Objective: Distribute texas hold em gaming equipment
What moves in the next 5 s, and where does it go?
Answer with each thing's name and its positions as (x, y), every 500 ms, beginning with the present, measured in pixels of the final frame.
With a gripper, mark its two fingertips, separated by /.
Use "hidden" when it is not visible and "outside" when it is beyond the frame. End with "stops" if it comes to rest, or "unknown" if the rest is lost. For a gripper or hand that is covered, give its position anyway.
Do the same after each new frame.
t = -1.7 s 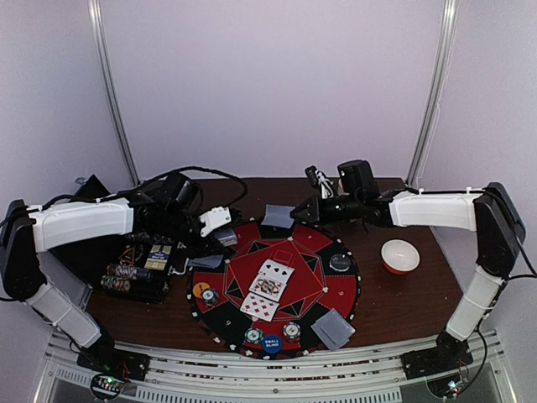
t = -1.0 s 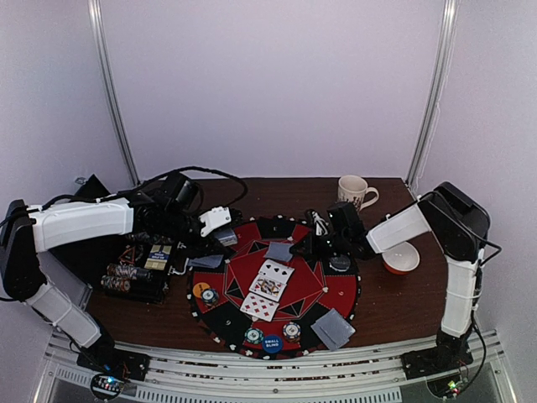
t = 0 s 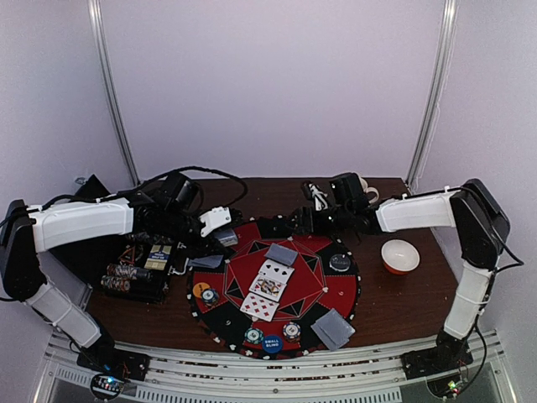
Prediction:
right gripper: (286, 217)/(288, 229) (250, 223)/(249, 233) (233, 226)/(230, 236) (228, 230)/(227, 239) (230, 230)/(229, 240) (231, 229)/(230, 239) (227, 230)/(227, 239) (227, 227)/(227, 237) (232, 222)/(232, 231) (235, 219)/(234, 229) (225, 225)/(222, 235)

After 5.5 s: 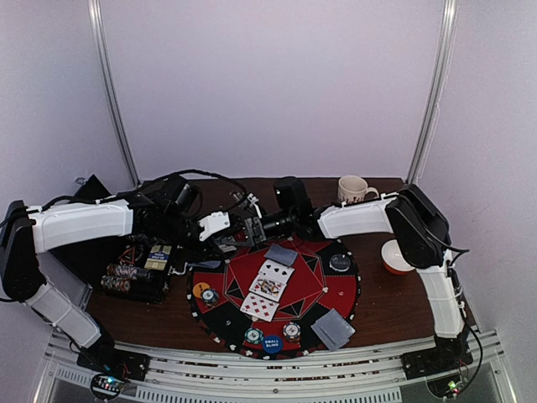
right gripper: (222, 233)/(222, 243) (225, 234)/(225, 244) (228, 234)/(228, 244) (230, 234)/(231, 244) (230, 234)/(231, 244) (229, 238)/(231, 247) (233, 239)/(235, 247) (243, 235)/(246, 243) (244, 232)/(246, 240) (237, 231)/(240, 241) (239, 233)/(242, 244)

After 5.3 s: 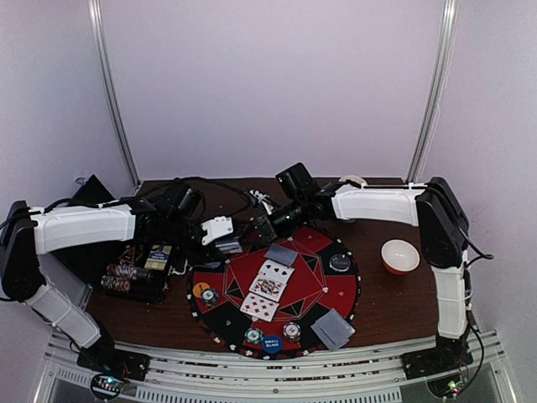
right gripper: (240, 235)/(243, 245) (235, 235)/(237, 245) (230, 235)/(231, 245) (225, 235)/(225, 246) (225, 237)/(225, 247) (227, 235)/(227, 245) (234, 233)/(235, 243) (235, 233)/(237, 243) (235, 232)/(237, 242) (247, 231)/(248, 238) (253, 233)/(255, 237)

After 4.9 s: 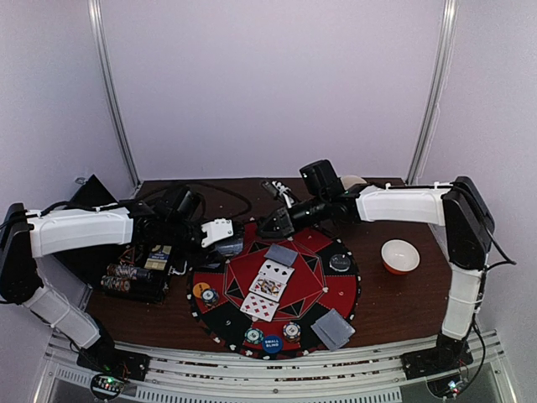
blue-backed playing card: (228, 244) (229, 244) (240, 240) (256, 233) (271, 228) (278, 232) (285, 236) (290, 239) stops
deck of blue-backed cards: (227, 247) (227, 247) (226, 248) (225, 248) (225, 248) (225, 248) (225, 248) (225, 248) (219, 245) (176, 281) (160, 316)
left gripper: (226, 259)/(242, 228) (226, 260)/(242, 229) (226, 260)/(242, 229) (226, 260)/(242, 229) (226, 260)/(242, 229) (226, 260)/(242, 229) (226, 260)/(242, 229) (226, 260)/(242, 229) (219, 260)/(235, 224) (170, 297)/(188, 271) (152, 319)/(174, 314)
right gripper: (256, 231)/(258, 234) (243, 241)/(244, 244) (252, 238)/(253, 240) (269, 228)/(269, 231) (284, 220)/(285, 223) (290, 226)/(291, 229) (297, 232)/(297, 234) (300, 235)/(301, 239) (307, 212)/(310, 216) (313, 205)/(315, 209) (312, 207)/(314, 210)

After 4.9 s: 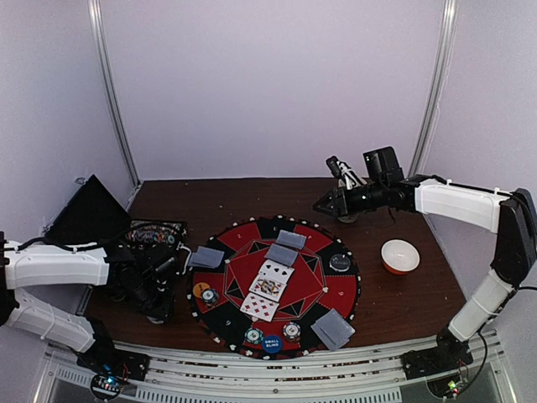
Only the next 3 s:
deck of blue-backed cards: (157, 314) (171, 321) (173, 317) stops
left gripper: (150, 319)/(170, 311) (159, 321)/(187, 323) (157, 312)/(188, 316) (161, 252)/(182, 250) (124, 206)/(132, 199) (120, 233)/(131, 222) (125, 255)/(139, 246)
right gripper: (312, 207)/(315, 210) (311, 207)/(314, 210) (311, 207)/(314, 210) (314, 166)/(317, 170) (407, 162)/(408, 177) (411, 203)/(411, 222) (401, 228)/(402, 250)

